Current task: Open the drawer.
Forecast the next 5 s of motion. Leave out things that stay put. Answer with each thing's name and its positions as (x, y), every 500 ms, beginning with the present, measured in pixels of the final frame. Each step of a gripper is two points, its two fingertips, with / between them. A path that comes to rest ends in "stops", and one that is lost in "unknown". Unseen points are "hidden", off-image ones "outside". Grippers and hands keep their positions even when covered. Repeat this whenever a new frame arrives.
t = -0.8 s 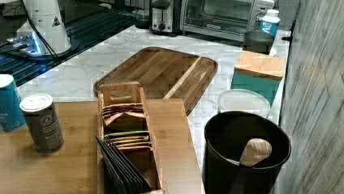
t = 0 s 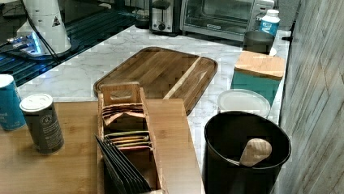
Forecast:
black robot gripper: outside (148, 24)/(162, 13) (132, 46)/(145, 32) (120, 55)/(129, 42) (106, 68)/(114, 54) (89, 85)/(99, 68) (87, 94)/(98, 78) (89, 101)/(100, 85) (91, 107)/(102, 93) (92, 105)/(103, 93) (94, 99)/(103, 88)

